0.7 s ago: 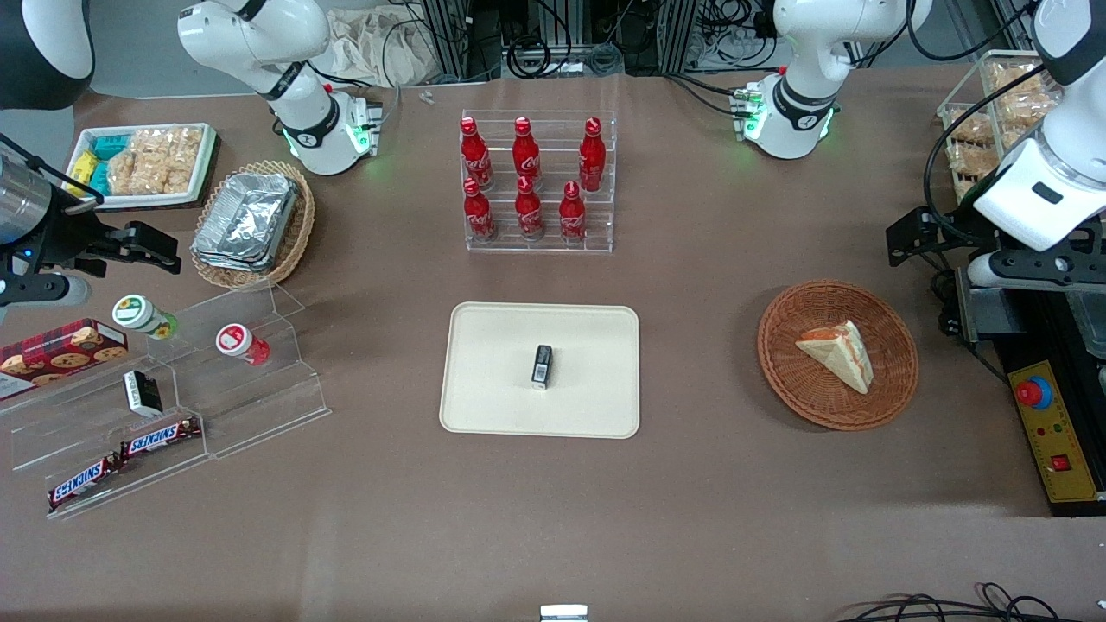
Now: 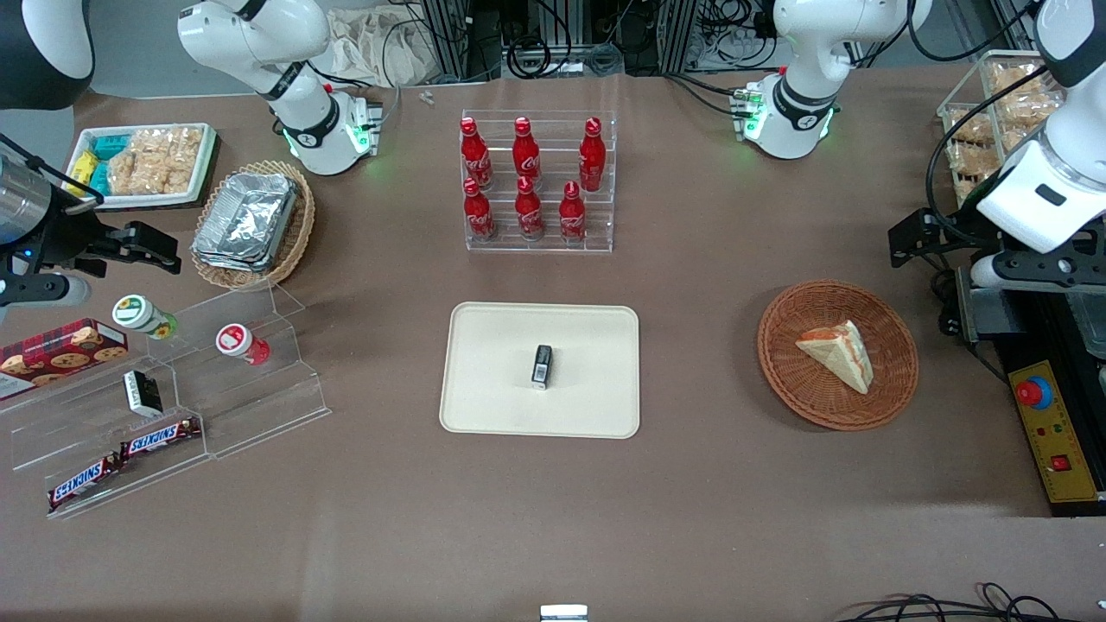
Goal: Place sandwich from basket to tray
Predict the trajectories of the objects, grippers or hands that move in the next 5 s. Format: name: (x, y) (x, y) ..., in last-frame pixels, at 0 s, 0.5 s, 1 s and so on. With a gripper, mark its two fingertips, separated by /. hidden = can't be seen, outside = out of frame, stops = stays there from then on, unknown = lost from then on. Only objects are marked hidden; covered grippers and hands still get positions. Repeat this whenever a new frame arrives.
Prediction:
triangular sandwich: (840, 352) (840, 352) (840, 352) (840, 352) (840, 352) (840, 352) (852, 348) (809, 348) (724, 353) (640, 358) hidden
gripper: (895, 271)/(967, 275) (899, 290)/(964, 278) (892, 344)/(939, 310) (870, 367)/(902, 329) (847, 363)/(874, 328) (834, 365)/(857, 336) (851, 362)/(862, 348) (827, 329)/(838, 323) (706, 313)/(718, 313) (624, 338)/(635, 338) (615, 357)/(625, 357)

